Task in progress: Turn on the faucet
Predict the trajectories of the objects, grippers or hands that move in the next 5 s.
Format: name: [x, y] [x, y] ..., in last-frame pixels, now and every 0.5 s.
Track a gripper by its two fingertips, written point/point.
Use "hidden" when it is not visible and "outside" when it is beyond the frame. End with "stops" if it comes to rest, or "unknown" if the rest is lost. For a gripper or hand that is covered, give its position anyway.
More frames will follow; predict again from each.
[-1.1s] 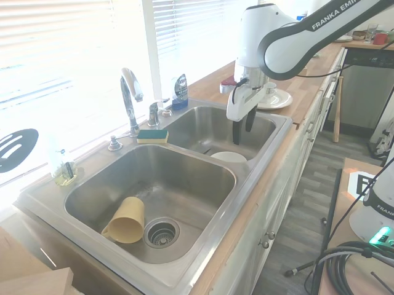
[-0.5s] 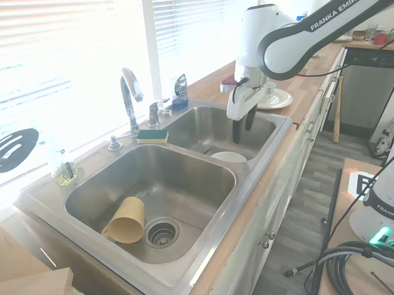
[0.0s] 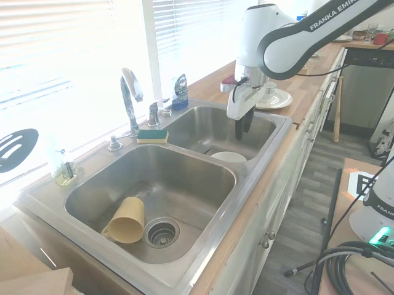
gripper: [247, 131]/[240, 139] [246, 133]/[243, 136] [240, 133]/[240, 133] [212, 125]/[212, 125] [179, 121]/[179, 121] [162, 111]/[162, 111] [161, 104]/[161, 104] [164, 105]/[164, 105] [183, 121]/[183, 121] [213, 128]/[213, 128] [241, 130]/[241, 130]

